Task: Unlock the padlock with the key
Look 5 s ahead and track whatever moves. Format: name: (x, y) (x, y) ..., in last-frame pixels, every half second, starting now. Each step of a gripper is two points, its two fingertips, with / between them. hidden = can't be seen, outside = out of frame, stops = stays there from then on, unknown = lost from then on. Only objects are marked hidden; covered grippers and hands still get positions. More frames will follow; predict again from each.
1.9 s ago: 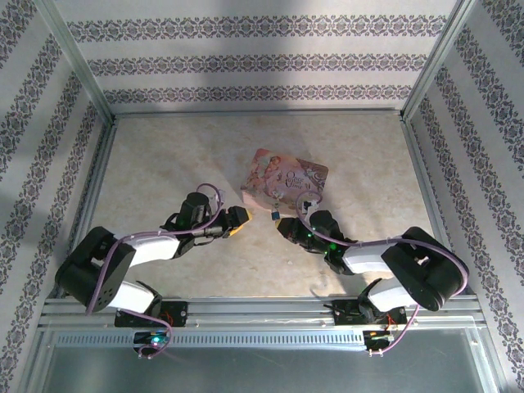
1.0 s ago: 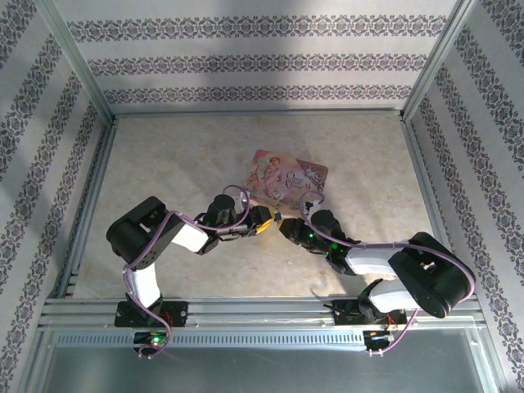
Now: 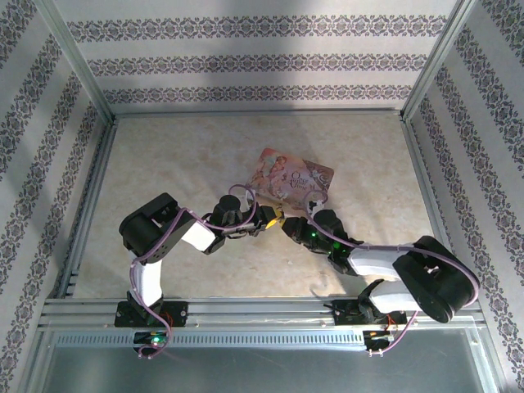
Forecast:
robot's right gripper: (281, 223)/(282, 224) (299, 223)/(305, 226) (290, 222)/(299, 217) (279, 242)/(285, 229) (279, 239)/(282, 230) (279, 232)/(281, 227) (278, 228)/(280, 224) (287, 232)/(289, 229) (285, 229)/(287, 225) stops

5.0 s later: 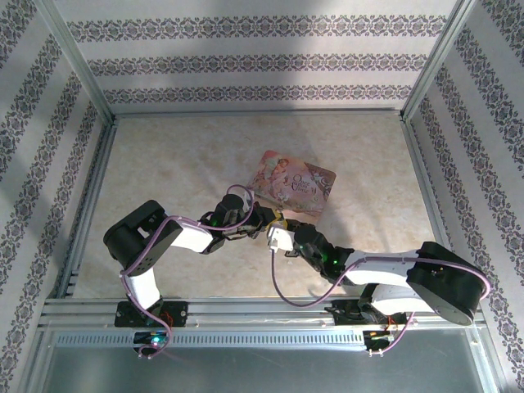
small silver key: (280, 222) hidden hidden hidden hidden hidden hidden hidden (275, 226) (273, 227) (271, 228)
robot's left gripper: (278, 216)/(278, 216) (277, 217)/(278, 216) (276, 215)/(276, 215) (277, 213)/(277, 213) (276, 211)/(276, 211) (275, 212)/(275, 212) (277, 214)/(277, 214) (275, 217)/(275, 217) (271, 219)/(271, 219) stops
robot's right gripper: (282, 228)/(284, 222) (279, 226)/(281, 222) (279, 221)/(279, 221) (279, 219)/(279, 218) (277, 217)/(278, 217) (277, 218)/(277, 218) (274, 219)/(282, 214) (292, 211)/(310, 203) (295, 206)/(315, 206) (279, 200)/(297, 205) (277, 196)/(294, 202)

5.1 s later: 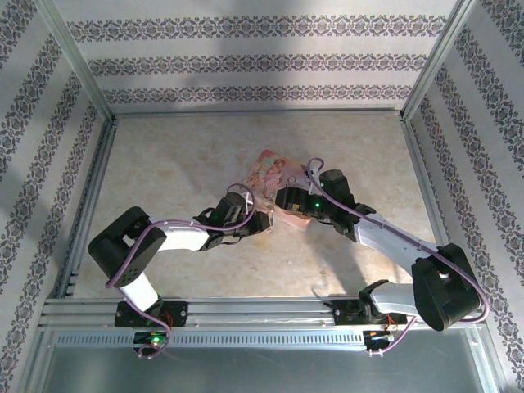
pink illustrated tin box: (285, 190) (285, 190) (285, 189) (285, 189) (275, 191) (269, 193) stops
robot's left gripper: (266, 223)/(269, 222) (250, 221)/(262, 218) (220, 181)/(241, 176) (245, 175)/(263, 172) (243, 188)/(259, 185) (229, 209)/(245, 205) (211, 192)/(230, 190) (237, 187)/(252, 184) (249, 194)/(263, 190) stops
robot's right gripper: (277, 196)/(295, 202) (282, 195)/(302, 200) (310, 196)/(331, 204) (304, 205)/(323, 214) (296, 194)/(314, 203) (283, 183)/(302, 190) (300, 196)/(314, 199) (283, 236)/(292, 237) (277, 235)/(285, 236) (269, 230)/(276, 230) (270, 228)/(276, 229)

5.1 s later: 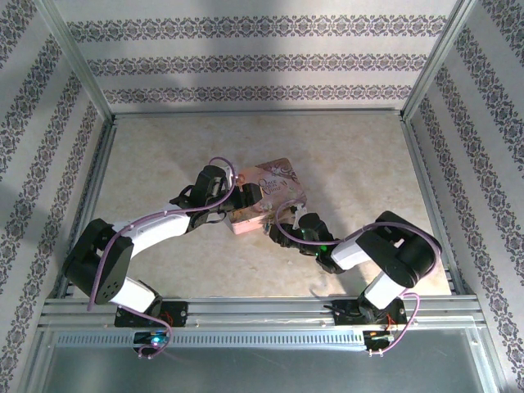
robot's right gripper: (270, 228)/(275, 229) (269, 227)/(272, 227) (273, 227)/(274, 227) (279, 226)/(279, 226) (277, 221)/(279, 222) (272, 226)/(286, 232) (287, 221)/(306, 225) (296, 222)/(307, 225) (284, 217)/(293, 219) (274, 211)/(281, 212) (271, 211)/(277, 211)

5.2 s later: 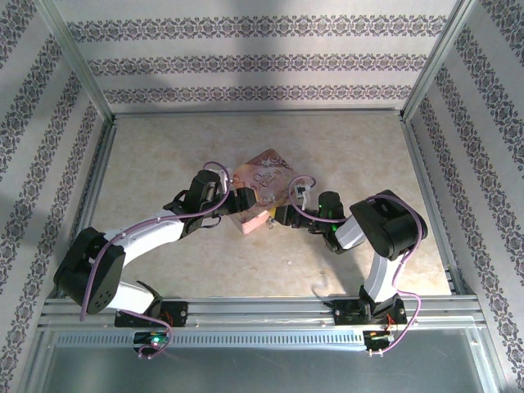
small blue padlock: (271, 218) (272, 221) (274, 222) (275, 221) (279, 214) (288, 210) (297, 206) (304, 218) (310, 241) (308, 256) (298, 263)
small silver key: (270, 226) (271, 228) (272, 228) (273, 227) (275, 221) (284, 217) (293, 212) (301, 225) (308, 248) (307, 264) (299, 271)
robot's left gripper: (241, 200)/(255, 196) (241, 200)/(255, 196) (241, 200)/(255, 196) (241, 200)/(255, 197) (241, 200)/(255, 196) (240, 200)/(255, 196) (226, 199)/(246, 196) (192, 194)/(218, 195) (166, 204)/(196, 204) (160, 205)/(191, 204) (158, 205)/(189, 204)
robot's right gripper: (271, 211)/(276, 211) (273, 213)/(276, 213) (275, 215)/(275, 215) (278, 214)/(278, 214) (279, 207)/(279, 207) (285, 202)/(285, 202) (295, 199)/(295, 199) (314, 202)/(314, 202) (314, 232)/(314, 232) (306, 248)/(306, 248) (297, 258)/(297, 258)

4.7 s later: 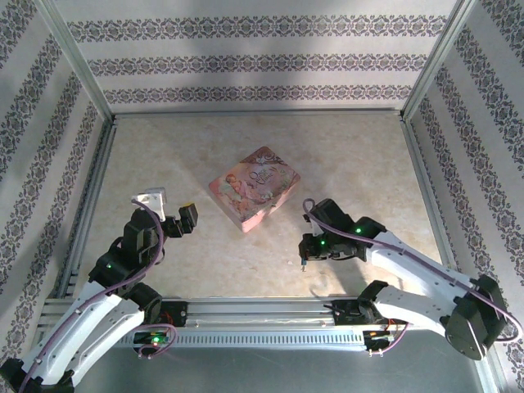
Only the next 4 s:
small blue padlock: (304, 260) (294, 265) (291, 264) stops
small silver key: (304, 269) (294, 273) (291, 273) stops
robot's left gripper: (159, 205)/(190, 204) (158, 205)/(189, 204) (158, 205)/(189, 204) (153, 204)/(186, 202) (143, 196)/(177, 195) (141, 199)/(171, 197) (152, 190)/(181, 190) (152, 179)/(180, 179) (154, 181)/(181, 181)
robot's right gripper: (302, 252)/(302, 252) (290, 259)/(290, 259) (283, 256)/(290, 255) (302, 221)/(316, 221) (341, 199)/(370, 202) (342, 194)/(370, 196) (337, 184)/(364, 184) (339, 177)/(366, 177) (339, 177)/(366, 178)

